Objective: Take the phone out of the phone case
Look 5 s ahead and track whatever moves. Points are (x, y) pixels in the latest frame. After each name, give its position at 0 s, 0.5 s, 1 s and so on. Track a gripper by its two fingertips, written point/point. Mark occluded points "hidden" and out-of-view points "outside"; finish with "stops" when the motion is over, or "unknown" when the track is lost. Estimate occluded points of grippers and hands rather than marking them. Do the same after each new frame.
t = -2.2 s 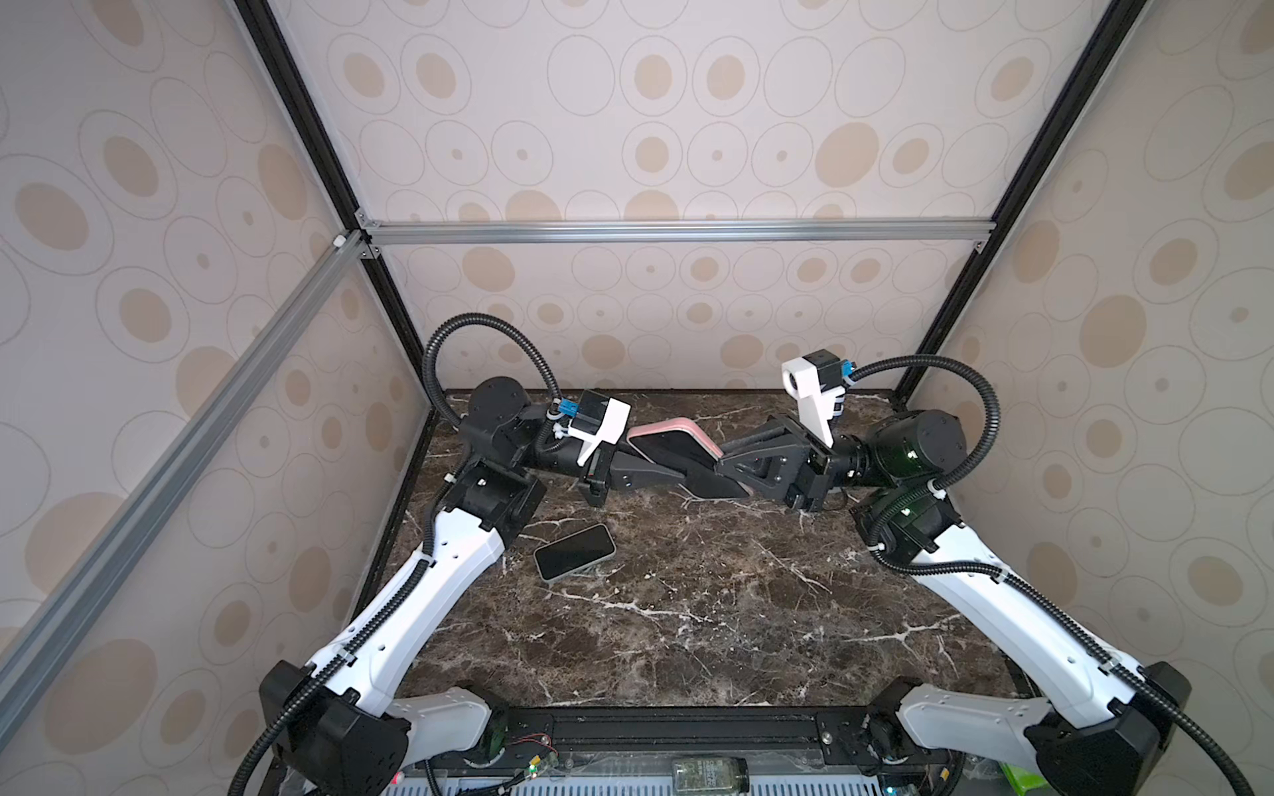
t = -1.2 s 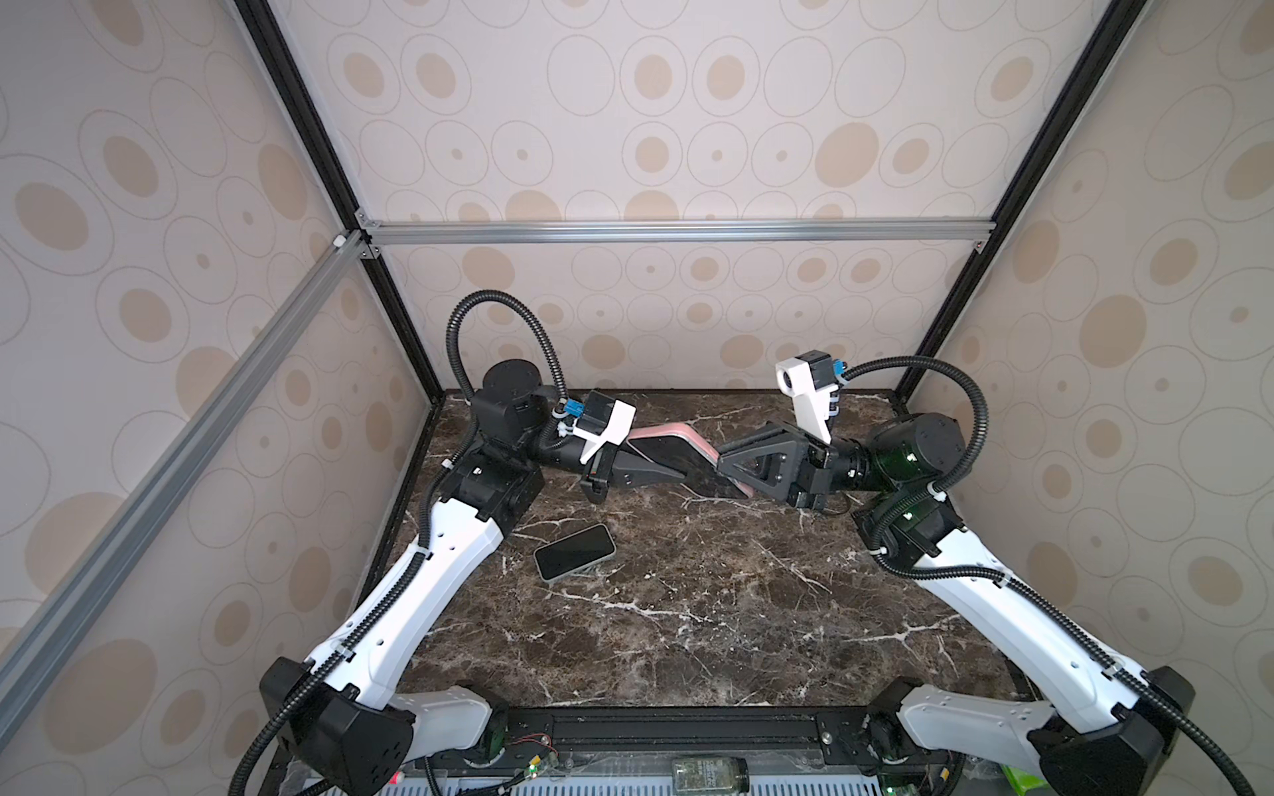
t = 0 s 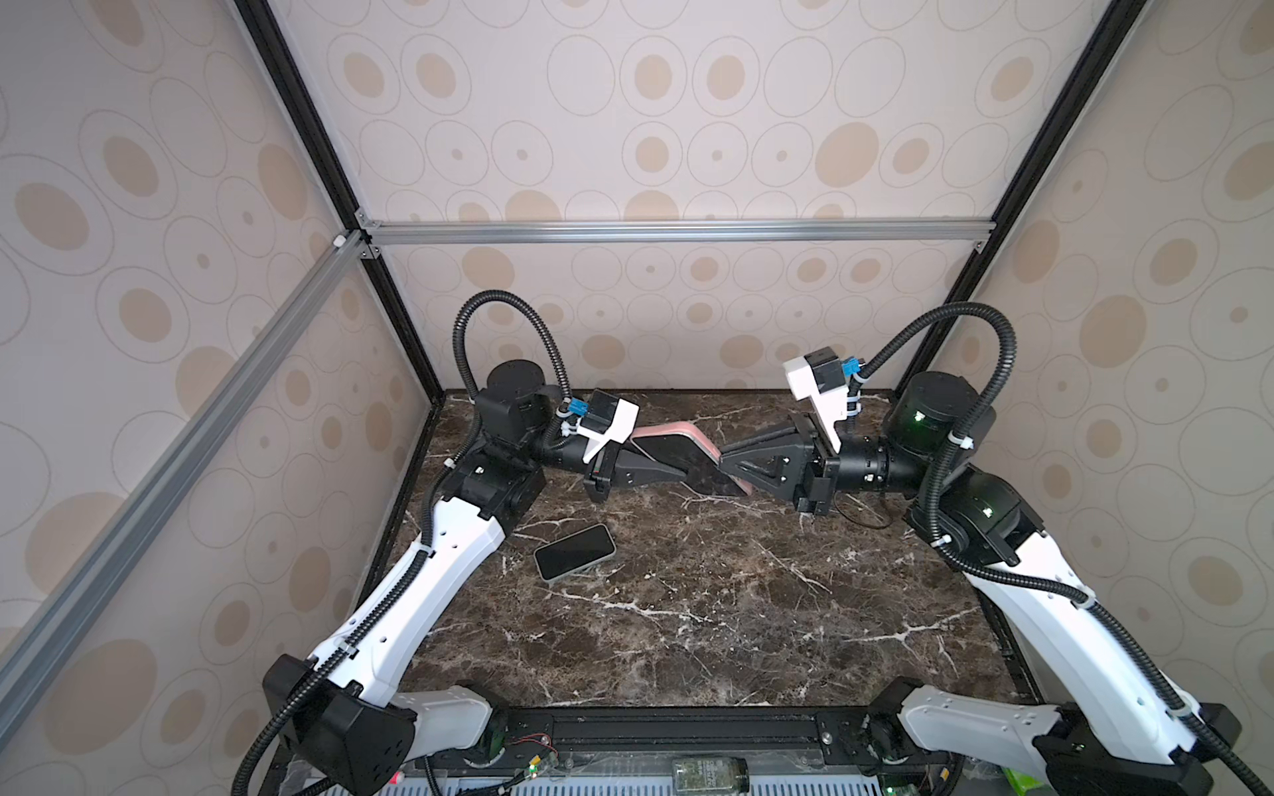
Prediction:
robot's right gripper: (715, 460)/(715, 456) (720, 450)/(721, 446) (726, 438)/(727, 437) (722, 436)/(723, 434) (709, 421)/(710, 420) (723, 451)/(732, 442) (759, 449)/(772, 428) (750, 463)/(756, 434) (744, 473)/(746, 445) (734, 461)/(738, 440) (728, 453)/(735, 435)

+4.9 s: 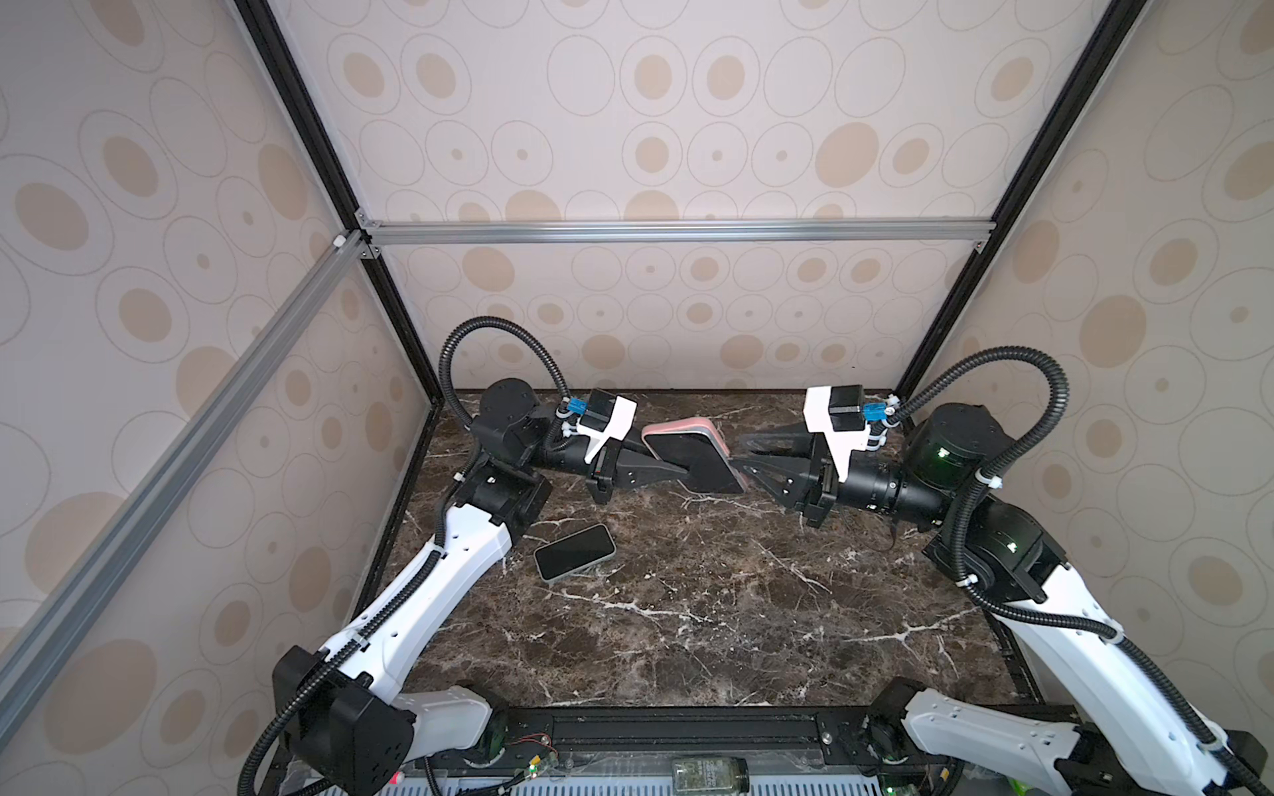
black smartphone: (693, 464) (696, 455) (697, 463) (705, 469) (708, 479) (707, 502) (692, 520) (687, 527) (686, 535) (685, 544) (689, 548)
pink phone case: (695, 456) (698, 447) (699, 455) (707, 462) (710, 473) (707, 499) (692, 518) (689, 526) (686, 535) (686, 544) (690, 548)
robot's left gripper: (690, 466)/(689, 474) (691, 458)/(690, 466) (692, 465)/(691, 472) (699, 471)/(697, 478) (699, 478)/(698, 483) (700, 501)/(700, 503) (685, 522)/(692, 525) (681, 506)/(695, 514) (677, 508)/(693, 516) (673, 521)/(690, 528) (667, 524)/(686, 531)
robot's right gripper: (728, 456)/(734, 437) (729, 442)/(737, 426) (718, 454)/(726, 438) (732, 466)/(734, 450) (716, 472)/(717, 467) (715, 494)/(716, 493) (696, 523)/(697, 524) (694, 525)/(694, 526) (693, 535)/(693, 536) (692, 546)/(692, 546) (696, 549)/(696, 549)

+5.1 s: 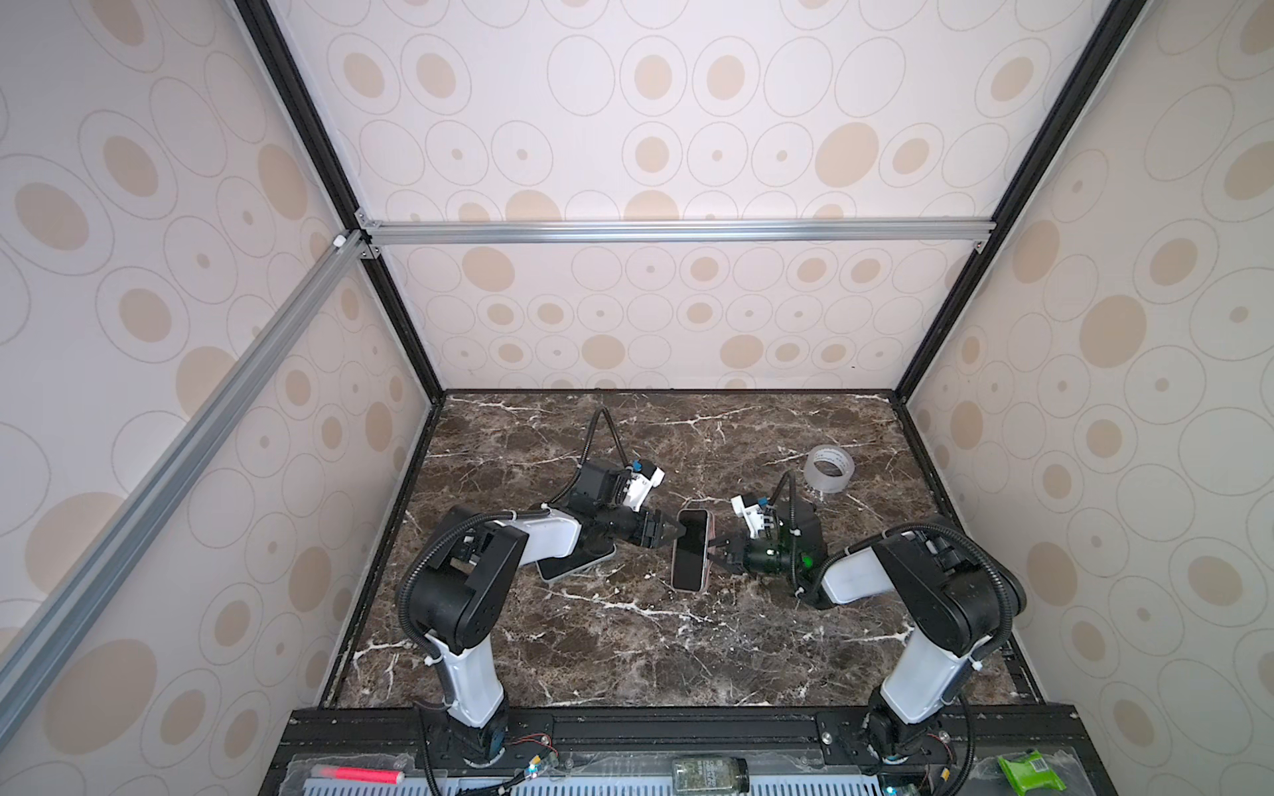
black smartphone: (691, 549) (699, 551) (705, 549) (707, 549) (706, 549) (699, 548) (693, 546) (683, 527) (682, 515) (678, 509) (670, 505)
pink phone case: (691, 549) (701, 551) (709, 552) (713, 553) (716, 555) (713, 555) (707, 552) (724, 543) (737, 522) (724, 509) (721, 511)
robot's left gripper: (666, 525)/(685, 532) (655, 522)/(693, 534) (689, 519)/(728, 531) (698, 526)/(729, 535) (704, 526)/(725, 533) (706, 529)/(717, 532) (701, 535)/(705, 537) (688, 504)/(693, 506) (671, 503)/(675, 504) (662, 499)/(667, 501) (659, 488)/(664, 489)
robot's right gripper: (698, 549)/(698, 550) (707, 551)/(708, 552) (714, 551)/(715, 552) (717, 552)/(718, 553) (717, 553)/(718, 553) (717, 553)/(718, 554) (716, 551)/(717, 551) (729, 538)/(730, 538) (743, 523)/(745, 524) (726, 504)/(731, 508) (729, 490)/(763, 505)

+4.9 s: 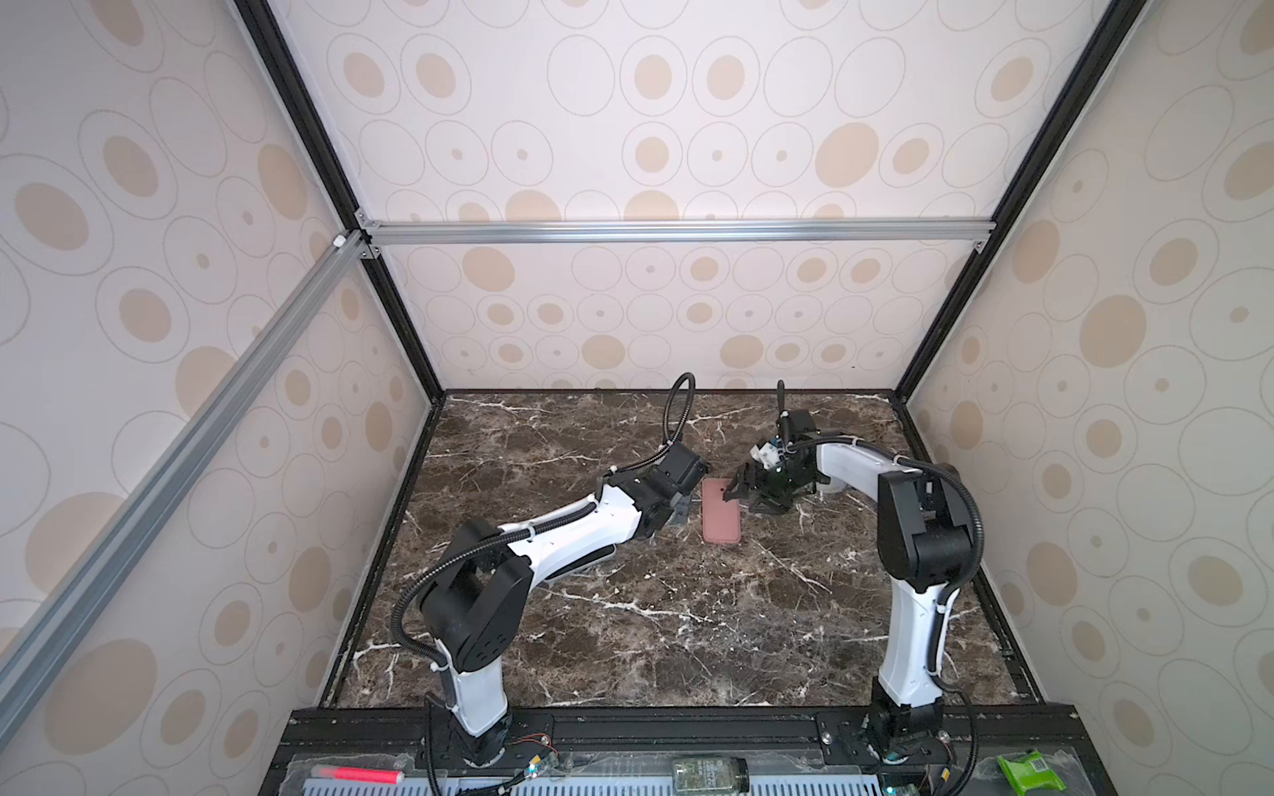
black smartphone: (673, 505) (663, 505) (653, 505) stops
robot's left gripper: (659, 490)/(664, 491) (671, 481)/(675, 482) (670, 483)/(674, 484) (655, 484)/(659, 486) (652, 486)/(662, 490) (654, 488)/(667, 492) (631, 463)/(677, 463) (573, 496)/(619, 484) (567, 492)/(610, 479) (569, 498)/(611, 484) (563, 507)/(607, 494)
robot's right gripper: (725, 497)/(749, 510) (752, 496)/(792, 515) (784, 503)/(826, 523) (816, 509)/(862, 532) (816, 516)/(862, 540) (814, 519)/(861, 543) (788, 529)/(825, 544) (740, 513)/(766, 520) (731, 510)/(747, 513) (721, 509)/(730, 511) (705, 501)/(714, 503)

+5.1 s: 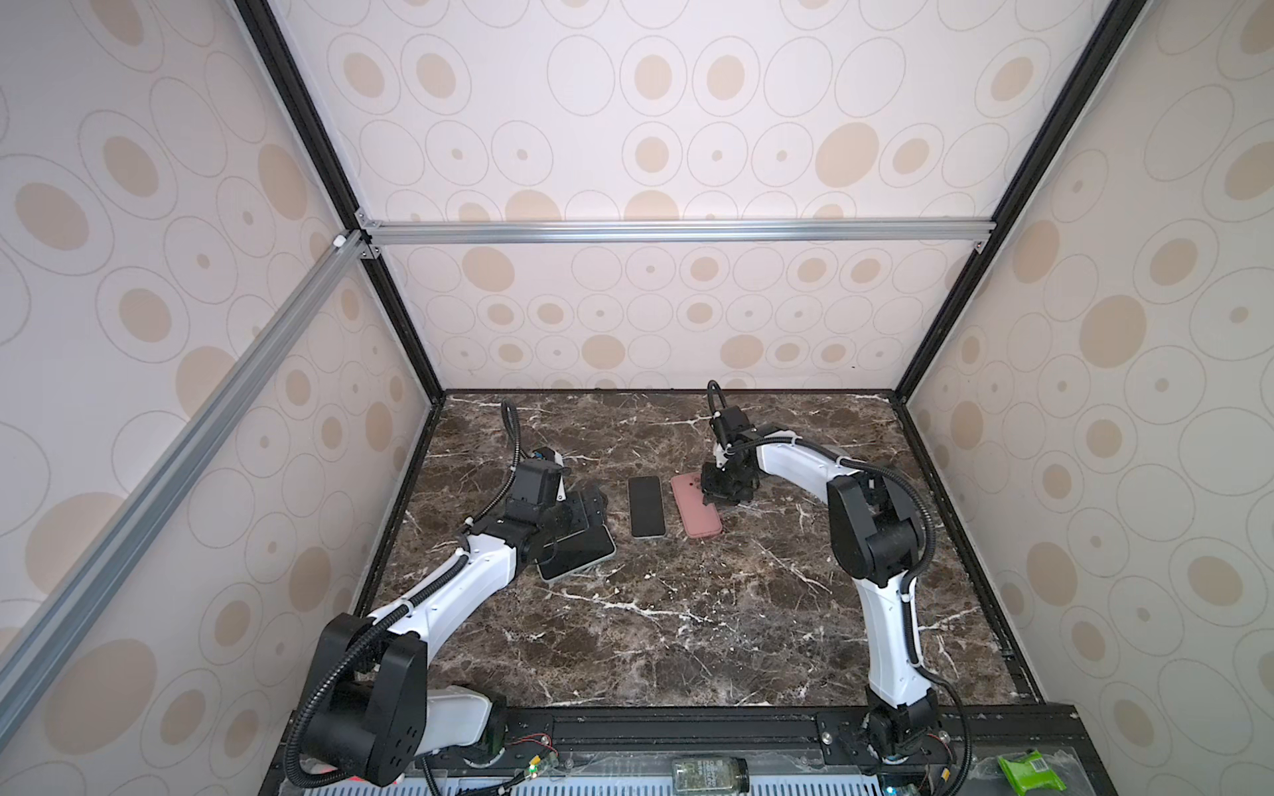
smartphone in white case: (575, 553) (575, 553) (575, 553) (576, 562) (578, 570) (580, 569) (584, 564) (588, 560) (604, 551) (630, 542) (647, 535)
robot's left gripper: (558, 511)/(604, 499) (556, 532)/(601, 525) (558, 528)/(602, 521) (556, 558)/(601, 551) (557, 579)/(605, 577) (559, 574)/(599, 576) (562, 572)/(600, 574) (567, 571)/(605, 573) (591, 549)/(626, 549) (617, 547)/(650, 549) (626, 547)/(658, 549)
robot's right gripper: (703, 501)/(712, 503) (715, 491)/(742, 497) (731, 492)/(757, 497) (730, 501)/(756, 506) (729, 506)/(754, 512) (730, 509)/(755, 515) (731, 507)/(755, 513) (721, 504)/(744, 512) (654, 520)/(672, 529) (644, 511)/(659, 519) (643, 524)/(649, 526)

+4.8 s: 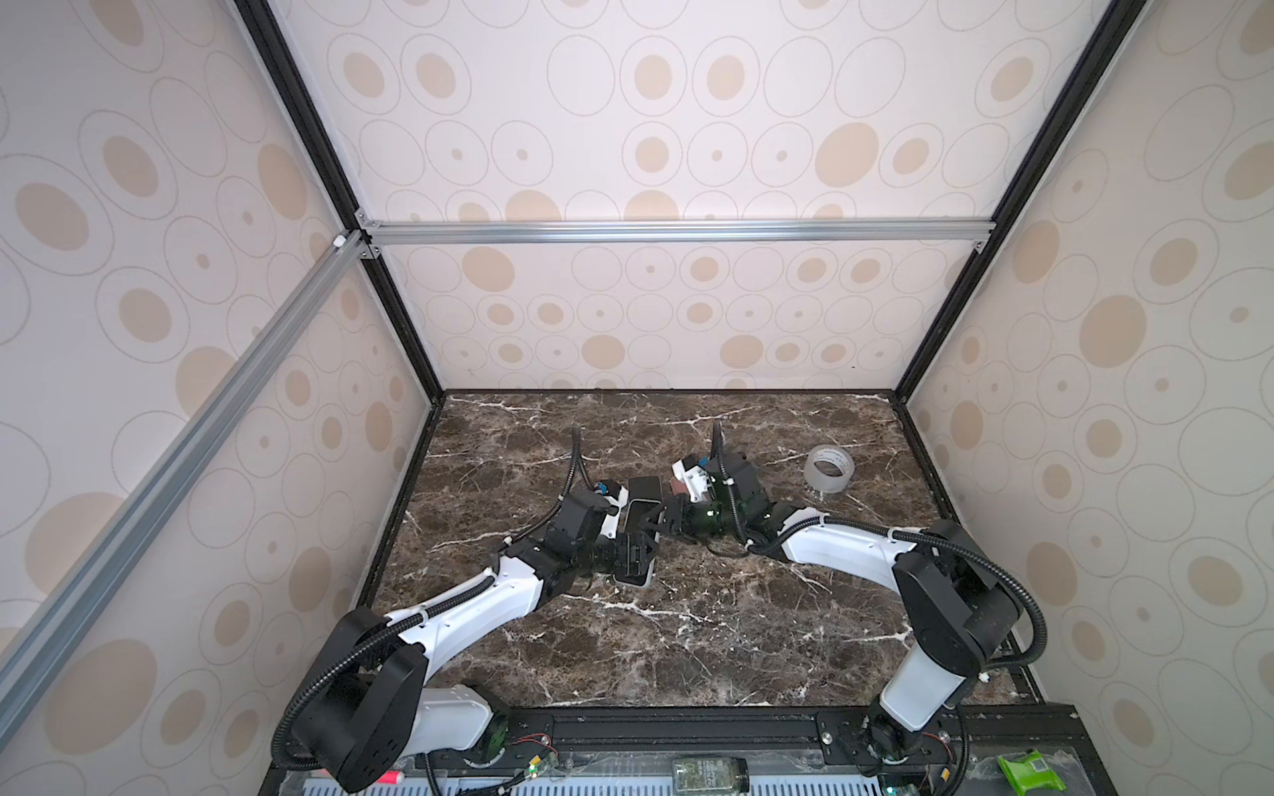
smartphone in white case: (637, 543) (666, 518) (702, 486) (706, 471) (705, 478) (706, 478) (708, 479) (708, 478) (705, 472) (701, 466) (699, 462)
robot's left gripper: (624, 546)/(657, 549) (624, 546)/(661, 549) (622, 478)/(658, 481) (665, 456)/(680, 467) (684, 462)/(692, 476) (700, 478)/(702, 484) (705, 486)/(706, 488) (704, 471)/(705, 474) (693, 455)/(695, 458) (697, 458)/(698, 464) (697, 465)/(698, 471)
robot's right gripper: (641, 521)/(651, 525) (645, 526)/(649, 527) (712, 469)/(716, 471) (713, 449)/(715, 450) (714, 457)/(714, 456) (716, 466)/(716, 465) (716, 465)/(716, 464) (726, 446)/(730, 438) (730, 404)/(731, 398) (733, 414)/(729, 406) (722, 436)/(715, 424)

